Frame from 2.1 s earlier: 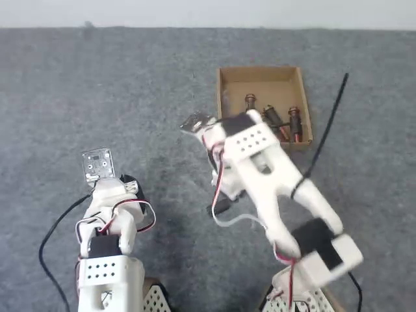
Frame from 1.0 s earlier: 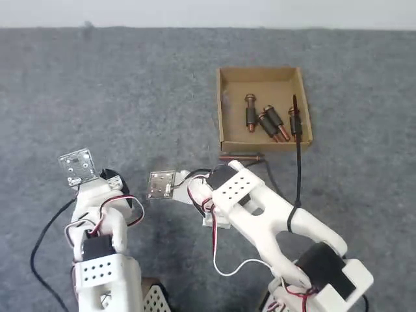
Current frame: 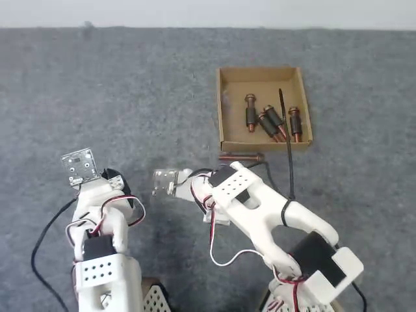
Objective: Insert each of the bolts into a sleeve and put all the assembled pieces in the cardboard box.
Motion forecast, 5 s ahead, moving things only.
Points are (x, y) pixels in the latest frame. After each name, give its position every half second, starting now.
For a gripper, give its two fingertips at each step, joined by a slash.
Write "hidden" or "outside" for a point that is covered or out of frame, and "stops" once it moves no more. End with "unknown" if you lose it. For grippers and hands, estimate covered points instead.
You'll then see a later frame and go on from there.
left gripper: (102, 173)/(106, 170) (102, 173)/(106, 170) (105, 173)/(109, 171) (119, 171)/(123, 169) (143, 168)/(148, 167) (181, 174)/(187, 176) (207, 177)/(213, 183) (220, 163)/(225, 177) (231, 152)/(236, 169) (239, 150)/(242, 168) (244, 151)/(246, 166)
right gripper: (220, 209)/(220, 197) (280, 192)/(288, 189) (330, 188)/(341, 192) (349, 198)/(359, 204) stops

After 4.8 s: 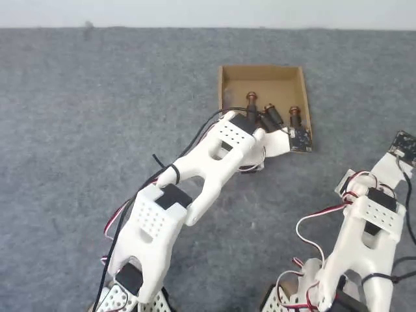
black sleeve: hidden hidden hidden hidden hidden (320, 131) (292, 104) (261, 104) (233, 102) (217, 131) (221, 149)
left gripper: (244, 149)/(246, 167) (241, 155)/(243, 165) (227, 167)/(228, 174) (182, 169)/(186, 173) (127, 165)/(134, 164) (110, 171)/(117, 169) stops
right gripper: (347, 200)/(358, 205) (347, 200)/(358, 205) (347, 200)/(358, 205) (343, 194)/(354, 200) (335, 177)/(346, 182) (314, 129)/(326, 130) (286, 103)/(299, 100) (255, 104)/(268, 100) (226, 102)/(239, 97) (210, 131)/(224, 125) (214, 149)/(228, 144)

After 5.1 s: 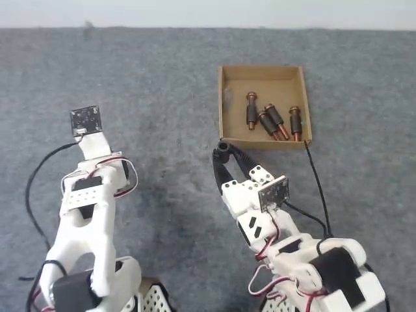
black sleeve: (223, 151) (221, 162) stops
copper bolt: hidden (148, 107) (167, 114) (191, 123) (208, 128) (211, 128) (213, 127) (215, 123) (218, 122) (218, 130) (219, 138)
left gripper: (110, 170)/(118, 168) (137, 116)/(145, 115) (162, 112)/(171, 113) (187, 122)/(196, 124) (204, 128)/(213, 129) (207, 127)/(216, 129) (209, 126)/(218, 129) (211, 122)/(220, 125) (213, 121)/(223, 123) (214, 129)/(223, 131) (214, 136)/(224, 139)
right gripper: (216, 151)/(230, 146) (214, 162)/(228, 157) stops

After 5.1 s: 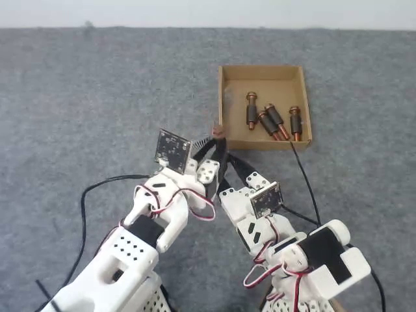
black sleeve: (221, 162) (222, 161) (224, 160) (226, 160) (229, 159) (232, 158) (237, 152) (248, 152) (251, 123) hidden hidden
copper bolt: (219, 139) (221, 144) (223, 149) (225, 152) (229, 153) (233, 155) (237, 150) (248, 149) (251, 123) hidden hidden
left gripper: (214, 138)/(224, 140) (213, 140)/(225, 145) (211, 142)/(226, 149) (197, 142)/(211, 149) (164, 141)/(173, 145) (131, 140)/(135, 140) (127, 164)/(131, 163) (126, 176)/(131, 175) (127, 180)/(132, 180) stops
right gripper: (214, 162)/(228, 156) (216, 161)/(230, 155) (217, 160)/(231, 155) (220, 159)/(233, 154) (223, 157)/(237, 152) (226, 155)/(240, 151) (230, 149)/(245, 145) (241, 148)/(256, 144) (244, 122)/(258, 119) (240, 110)/(253, 108) (235, 113)/(248, 111)

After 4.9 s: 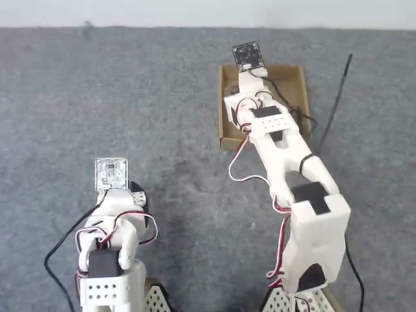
left gripper: (127, 183)/(132, 182) (127, 183)/(132, 182) (127, 183)/(132, 182) (127, 183)/(132, 182) (127, 183)/(132, 182) (128, 185)/(133, 184) (129, 187)/(133, 187) (130, 194)/(135, 193) (131, 198)/(136, 198) stops
right gripper: (235, 113)/(247, 111) (234, 111)/(251, 108) (248, 109)/(265, 105) (266, 124)/(281, 120) (272, 157)/(278, 155) (281, 183)/(286, 183) (289, 210)/(295, 210) (291, 216)/(296, 216) stops

